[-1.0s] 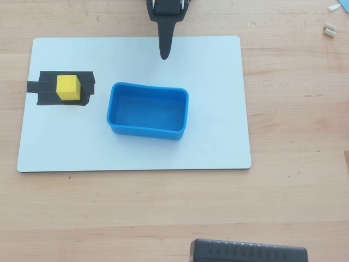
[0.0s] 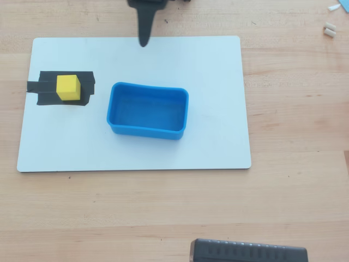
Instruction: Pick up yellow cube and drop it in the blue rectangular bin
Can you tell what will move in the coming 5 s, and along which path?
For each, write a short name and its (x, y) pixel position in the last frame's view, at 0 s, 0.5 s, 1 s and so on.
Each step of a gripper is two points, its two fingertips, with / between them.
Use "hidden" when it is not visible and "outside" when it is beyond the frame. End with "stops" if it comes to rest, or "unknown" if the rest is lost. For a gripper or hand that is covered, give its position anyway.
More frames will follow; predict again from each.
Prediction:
yellow cube: (69, 87) (69, 87) (69, 87) (69, 87) (69, 87) (69, 87) (86, 78) (113, 75) (135, 88) (141, 120) (141, 120)
gripper: (144, 45)/(144, 45) (94, 49)/(94, 49) (70, 58)/(69, 63) (65, 63)/(58, 91) (71, 73)/(66, 102) (76, 79)/(73, 99) (90, 70)/(85, 85) (135, 70)/(131, 85) (142, 90)/(139, 103) (149, 78)/(146, 94) (175, 55)/(175, 55)

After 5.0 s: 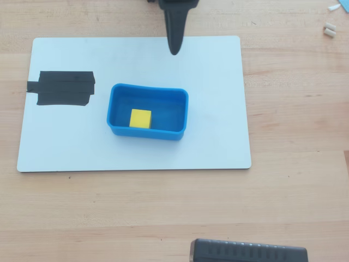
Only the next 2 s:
gripper: (175, 55)/(175, 55) (167, 63)/(167, 63) stops

